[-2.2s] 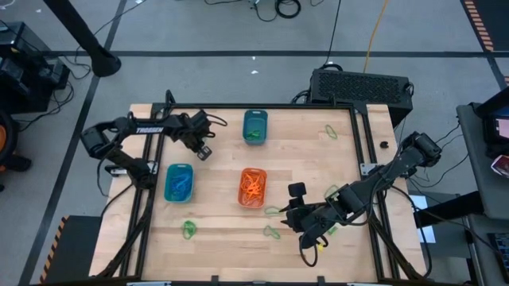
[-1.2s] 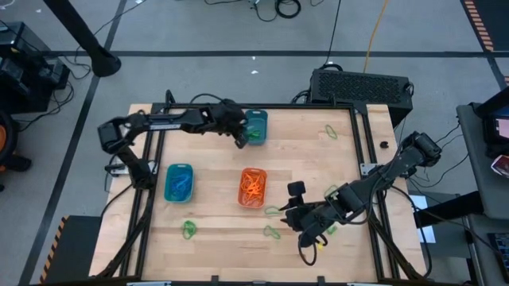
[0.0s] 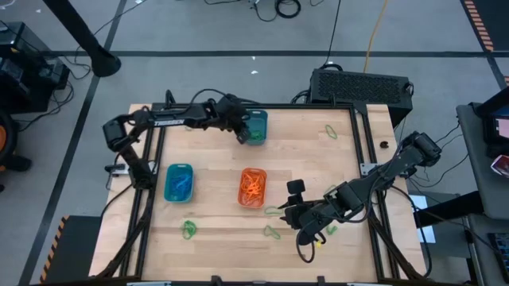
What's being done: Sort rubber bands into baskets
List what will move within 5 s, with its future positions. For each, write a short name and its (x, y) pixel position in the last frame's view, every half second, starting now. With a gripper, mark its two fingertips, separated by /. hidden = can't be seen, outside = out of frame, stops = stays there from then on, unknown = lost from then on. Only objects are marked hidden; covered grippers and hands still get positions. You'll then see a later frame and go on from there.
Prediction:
green rubber band: hidden hidden hidden hidden hidden hidden hidden (260, 209) (260, 208) (263, 203) (255, 165)
robot's left gripper: (246, 124)/(249, 128) (213, 155)/(215, 159) (221, 200)/(221, 206) (234, 222)/(231, 228) (234, 222)/(231, 228) (237, 221)/(234, 227) (243, 204)/(241, 210) (256, 204)/(254, 210) (263, 209)/(260, 216) (262, 211)/(262, 211) (256, 166)/(256, 166)
robot's right gripper: (281, 217)/(279, 208) (284, 221)/(283, 212) (321, 198)/(324, 191) (333, 196)/(337, 190) (330, 196)/(333, 191) (330, 190)/(331, 190) (297, 190)/(297, 190) (258, 207)/(258, 207) (258, 207)/(258, 207) (259, 208)/(259, 205) (285, 184)/(287, 175)

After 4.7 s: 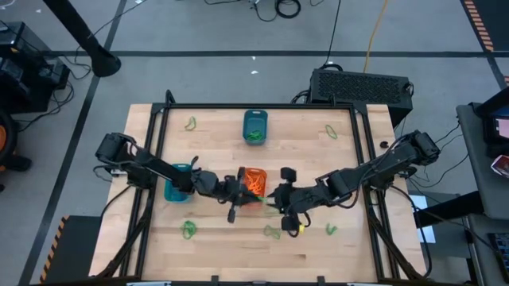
green rubber band: (265, 200) (253, 150) (256, 134) stops
robot's left gripper: (263, 200)/(263, 200) (252, 140)/(252, 140) (255, 119)/(255, 119) (251, 122)/(254, 125) (248, 118)/(252, 124) (202, 121)/(207, 127) (186, 124)/(191, 130) (192, 121)/(197, 125) (189, 121)/(195, 125) (189, 120)/(192, 122) (200, 123)/(200, 123)
robot's right gripper: (266, 204)/(266, 198) (287, 184)/(290, 174) (289, 179)/(291, 171) (289, 179)/(291, 171) (287, 179)/(289, 171) (278, 180)/(279, 171) (281, 179)/(281, 171) (281, 174)/(281, 166) stops

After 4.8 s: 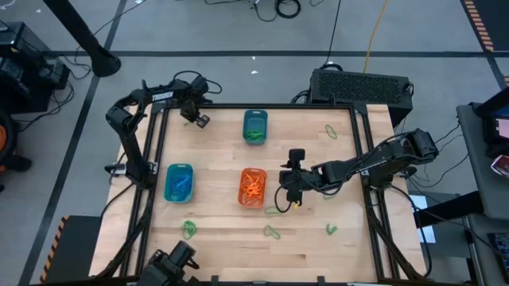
green rubber band: (189, 122) hidden (258, 130) (257, 132) stops
robot's left gripper: (192, 121)/(192, 121) (226, 124)/(227, 124) (256, 126)/(256, 126) (254, 124)/(256, 126) (241, 131)/(244, 136) (203, 187)/(204, 194) (200, 223)/(198, 231) (192, 223)/(190, 230) (195, 223)/(192, 230) (195, 223)/(193, 230) (191, 221)/(189, 229)

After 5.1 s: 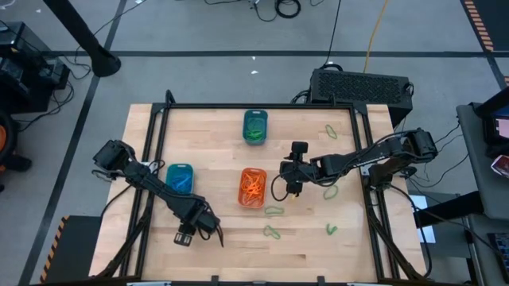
robot's left gripper: (191, 222)/(189, 229) (193, 222)/(191, 228) (190, 222)/(190, 222) (196, 210)/(196, 210) (194, 208)/(194, 208) (192, 214)/(192, 214) (192, 224)/(192, 224) (188, 223)/(188, 223) (182, 208)/(182, 208) (198, 215)/(198, 215) (191, 210)/(191, 210)

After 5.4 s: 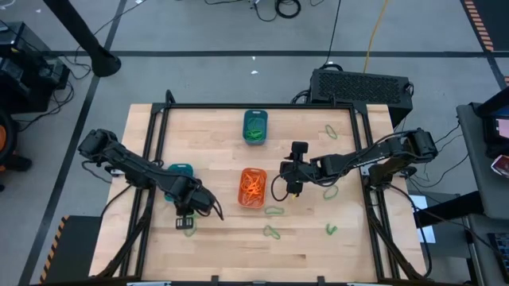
green rubber band: (190, 228) hidden hidden hidden (194, 230) hidden (251, 127) stops
robot's left gripper: (186, 207)/(186, 211) (202, 217)/(200, 224) (197, 219)/(194, 226) (193, 224)/(192, 226) (199, 234)/(198, 234) (228, 180)/(228, 180) (250, 128)/(250, 128) (252, 117)/(252, 117) (251, 118)/(252, 119) (250, 115)/(253, 119) (260, 158)/(259, 164)
robot's right gripper: (284, 166)/(285, 158) (284, 166)/(285, 158) (284, 166)/(285, 158) (284, 166)/(285, 158) (284, 166)/(285, 158) (284, 166)/(285, 158) (284, 164)/(285, 156) (276, 144)/(277, 143) (275, 145)/(275, 145) (279, 145)/(279, 145) (294, 169)/(294, 169)

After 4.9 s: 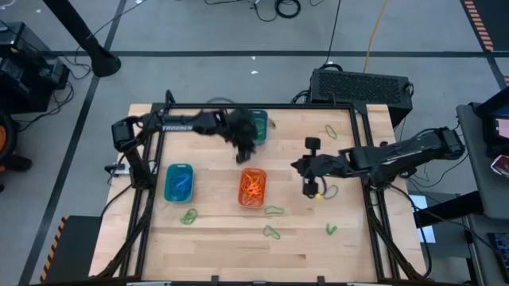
green rubber band: (272, 232) (272, 232) (272, 232) (272, 232) (272, 232) (273, 232) hidden hidden hidden hidden (257, 127)
robot's left gripper: (255, 147)/(256, 152) (269, 199)/(267, 206) (275, 211)/(273, 218) (274, 216)/(271, 222) (273, 228)/(270, 233) (273, 228)/(270, 234) (272, 230)/(272, 230) (263, 195)/(263, 195) (250, 123)/(250, 124) (252, 120)/(253, 120) (249, 120)/(250, 124)
robot's right gripper: (291, 164)/(291, 164) (300, 187)/(300, 187) (299, 197)/(299, 197) (299, 197)/(299, 197) (298, 197)/(298, 197) (298, 200)/(298, 200) (298, 201)/(298, 201) (298, 201)/(298, 201) (297, 200)/(297, 200) (295, 194)/(295, 194) (293, 189)/(293, 189)

